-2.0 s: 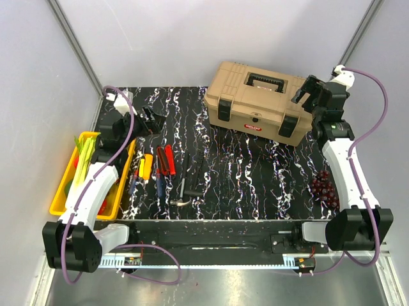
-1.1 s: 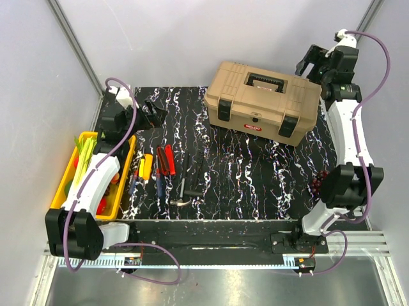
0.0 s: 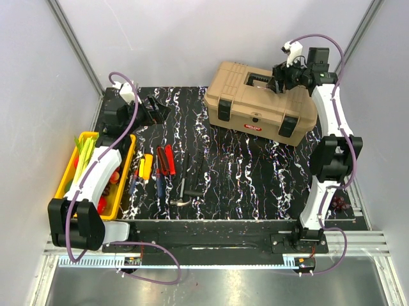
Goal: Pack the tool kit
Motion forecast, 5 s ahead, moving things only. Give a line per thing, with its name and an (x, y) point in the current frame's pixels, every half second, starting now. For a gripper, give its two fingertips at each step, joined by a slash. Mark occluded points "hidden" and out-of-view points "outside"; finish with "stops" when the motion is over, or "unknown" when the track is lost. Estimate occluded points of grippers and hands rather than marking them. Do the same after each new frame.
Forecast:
tan toolbox: (261, 103) (261, 103) (258, 104) (252, 109) (252, 116) stops
left gripper: (171, 110)/(162, 124) (172, 111)/(163, 125) (174, 113)/(164, 127) (176, 115)/(166, 129) (180, 117)/(168, 130) (180, 117)/(168, 131) (181, 120)/(169, 133) (180, 126)/(169, 138) (177, 126)/(167, 140) (191, 136)/(180, 151) (207, 135)/(201, 154)
right gripper: (268, 85)/(279, 93) (269, 85)/(278, 93) (266, 87)/(274, 95) (258, 93)/(268, 101) (252, 98)/(262, 106) (250, 98)/(259, 106) (249, 99)/(257, 106) (246, 100)/(255, 105) (249, 100)/(262, 104) (253, 112)/(271, 115) (250, 126)/(268, 130)

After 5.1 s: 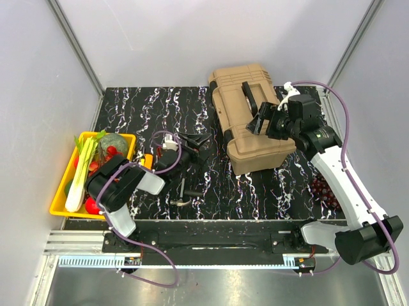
left gripper: (212, 135)/(207, 156) (220, 133)/(221, 157) (220, 133)/(222, 157) (224, 133)/(224, 155) (222, 133)/(221, 157) (219, 137)/(218, 153) (218, 137)/(217, 152) (218, 138)/(217, 152) (219, 139)/(217, 150) (218, 136)/(216, 148) (210, 144)/(210, 165)
right gripper: (249, 129)/(268, 135) (252, 128)/(269, 134) (262, 132)/(275, 135) (270, 136)/(282, 138) (272, 133)/(284, 138) (271, 131)/(283, 137) (270, 131)/(283, 137) (270, 132)/(282, 138) (270, 132)/(282, 138) (269, 132)/(282, 138) (267, 135)/(280, 141)

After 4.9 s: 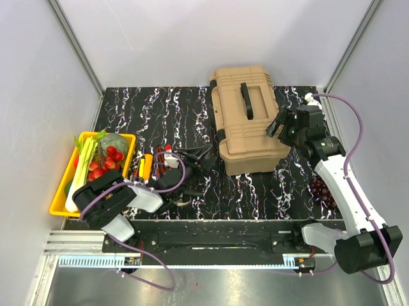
left gripper: (212, 145)/(212, 166) (200, 139)/(204, 161) (198, 140)/(201, 162) (203, 145)/(203, 159) (207, 143)/(205, 155) (211, 139)/(208, 152) (210, 139)/(208, 152) (209, 137)/(206, 150) (206, 133)/(204, 144) (197, 128)/(196, 138) (188, 122)/(187, 133)
right gripper: (267, 135)/(281, 140) (264, 136)/(279, 144) (263, 137)/(278, 145) (262, 137)/(277, 145) (262, 137)/(277, 145) (263, 138)/(277, 145) (262, 138)/(277, 145) (262, 138)/(277, 145) (262, 138)/(276, 144) (258, 128)/(273, 133) (252, 118)/(267, 122)

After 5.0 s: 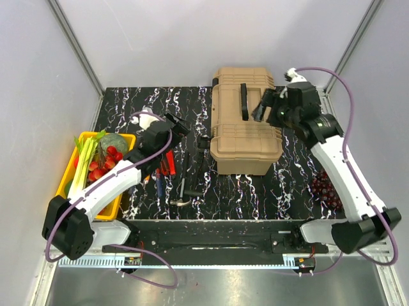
left gripper: (189, 123)/(188, 133) (185, 110)/(182, 122) (194, 102)/(187, 117) (199, 97)/(196, 124) (207, 93)/(206, 120) (213, 90)/(210, 114) (213, 90)/(211, 109) (213, 90)/(209, 107) (209, 87)/(204, 105) (202, 88)/(198, 111) (193, 99)/(185, 119)
right gripper: (254, 119)/(269, 123) (238, 111)/(249, 113) (242, 110)/(249, 113) (240, 109)/(249, 112) (233, 105)/(247, 107) (230, 114)/(244, 114) (228, 115)/(243, 115) (226, 115)/(242, 115) (226, 114)/(241, 115) (227, 113)/(242, 115) (236, 112)/(246, 115)

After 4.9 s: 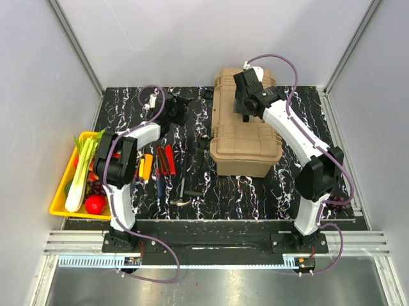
tan toolbox: (246, 123) (246, 123) (247, 122) (248, 121) (248, 120) (248, 119) (250, 118) (253, 116) stops
left gripper: (192, 99)/(185, 120) (197, 97)/(185, 114) (206, 98)/(191, 112) (212, 99)/(196, 114) (222, 100)/(205, 113) (232, 100)/(214, 111) (254, 100)/(236, 111) (280, 99)/(262, 112) (287, 98)/(269, 112) stops
right gripper: (235, 112)/(245, 115) (243, 111)/(251, 114) (248, 108)/(255, 113) (253, 105)/(261, 112) (255, 101)/(265, 109) (256, 97)/(270, 106) (275, 104)/(290, 112) (300, 114)/(314, 121) (279, 123)/(291, 143) (271, 129)/(284, 147) (277, 130)/(287, 148)

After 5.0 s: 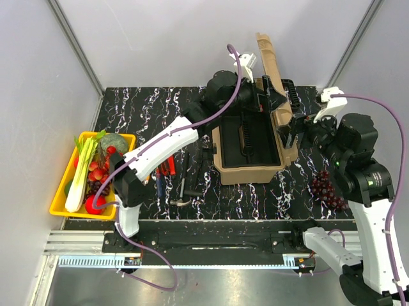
tan toolbox: (254, 119) (260, 117) (264, 116) stops
black tool tray: (248, 136) (248, 136) (248, 136) (248, 136) (248, 136) (247, 135) (243, 127) (231, 106) (205, 107) (179, 109) (162, 110)
left gripper: (287, 99)/(270, 112) (259, 83)/(244, 100) (256, 114)/(246, 120) (253, 130)/(243, 132) (251, 136)/(242, 136) (250, 134)/(242, 134) (247, 126)/(239, 126) (236, 107)/(228, 107) (209, 109)/(202, 110) (182, 110)/(176, 112) (164, 112)/(158, 114)
right gripper: (278, 129)/(288, 148) (300, 119)/(302, 136) (300, 111)/(301, 128) (301, 105)/(301, 124) (301, 104)/(302, 123) (300, 104)/(301, 123) (299, 102)/(299, 121) (293, 96)/(293, 116) (255, 100)/(259, 116) (216, 103)/(225, 116) (190, 105)/(202, 116)

